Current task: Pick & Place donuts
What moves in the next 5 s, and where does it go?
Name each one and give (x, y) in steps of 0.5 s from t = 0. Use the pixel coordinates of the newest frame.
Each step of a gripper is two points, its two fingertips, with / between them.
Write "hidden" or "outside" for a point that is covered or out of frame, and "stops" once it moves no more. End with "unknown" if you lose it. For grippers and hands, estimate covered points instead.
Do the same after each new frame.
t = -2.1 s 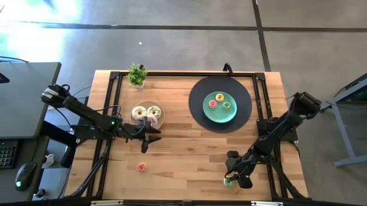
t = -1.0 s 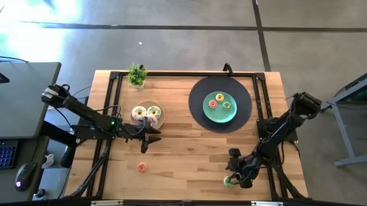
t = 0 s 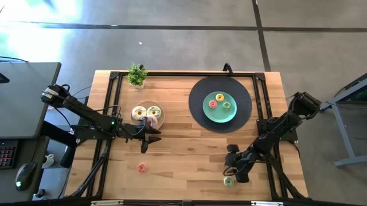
small green donut: (228, 181) (228, 181) (228, 181) (228, 182) (219, 159) (210, 124) (216, 110) (215, 112) stops
robot's right gripper: (227, 173)/(225, 166) (233, 180)/(229, 173) (232, 180)/(229, 173) (230, 183)/(227, 176) (226, 179)/(224, 177) (213, 116)/(213, 116) (217, 110)/(217, 109) (214, 113)/(217, 109) (217, 115)/(220, 111) (212, 113)/(215, 108) (212, 113)/(215, 108)

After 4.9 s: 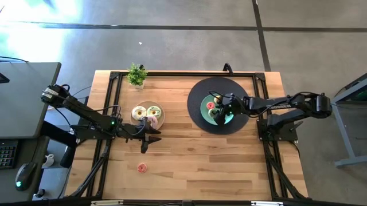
robot's left gripper: (161, 133)/(161, 139) (161, 131)/(162, 137) (161, 117)/(163, 122) (171, 107)/(173, 112) (198, 103)/(201, 108) (209, 108)/(212, 112) (203, 107)/(206, 111) (195, 110)/(197, 115) (166, 122)/(168, 128) (146, 158)/(148, 164) (139, 164)/(141, 169)
robot's right gripper: (212, 113)/(215, 108) (212, 115)/(215, 110) (212, 114)/(215, 109) (211, 113)/(214, 108) (212, 112)/(216, 108) (209, 112)/(212, 108) (210, 113)/(213, 109) (205, 120)/(206, 114) (197, 128)/(197, 121) (197, 124)/(198, 117) (198, 124)/(198, 117)

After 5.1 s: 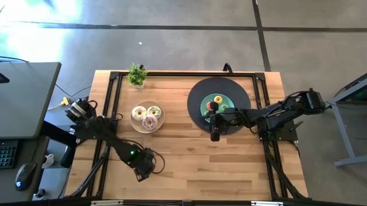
small pink donut: hidden hidden hidden (192, 136) (195, 139) (197, 142) (197, 144) (197, 144) (197, 145) (200, 146) hidden
robot's left gripper: (139, 164)/(141, 169) (148, 161)/(148, 161) (186, 142)/(186, 142) (193, 136)/(193, 136) (196, 140)/(196, 140) (199, 142)/(199, 142) (199, 141)/(199, 142) (199, 142)/(199, 142) (202, 144)/(202, 144) stops
robot's right gripper: (198, 125)/(198, 119) (200, 138)/(198, 133) (202, 144)/(200, 141) (201, 142)/(199, 138) (200, 141)/(198, 137) (201, 145)/(199, 141) (201, 145)/(199, 141) (204, 148)/(202, 144) stops

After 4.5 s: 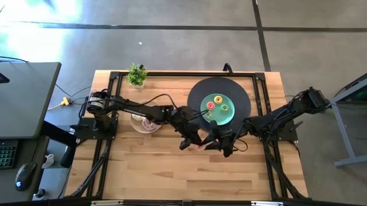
small pink donut: (200, 146) hidden hidden hidden hidden (216, 114) (215, 116) (214, 120) stops
robot's left gripper: (203, 145)/(202, 145) (203, 142)/(203, 143) (204, 131)/(204, 134) (201, 120)/(201, 124) (199, 120)/(200, 124) (199, 120)/(200, 124) (199, 120)/(200, 124) (195, 119)/(195, 123) (164, 105)/(164, 109) (147, 104)/(148, 108) (145, 112)/(145, 116)
robot's right gripper: (204, 149)/(202, 144) (204, 147)/(203, 146) (206, 141)/(206, 141) (217, 112)/(217, 111) (221, 110)/(221, 109) (218, 113)/(219, 111) (215, 121)/(216, 117) (215, 125)/(216, 120) (232, 117)/(232, 111) (239, 114)/(239, 111) (241, 113)/(241, 110)

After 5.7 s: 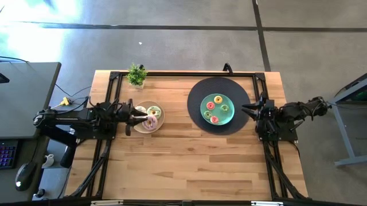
robot's right gripper: (242, 109)/(242, 106) (237, 117)/(237, 114) (235, 129)/(234, 126) stops

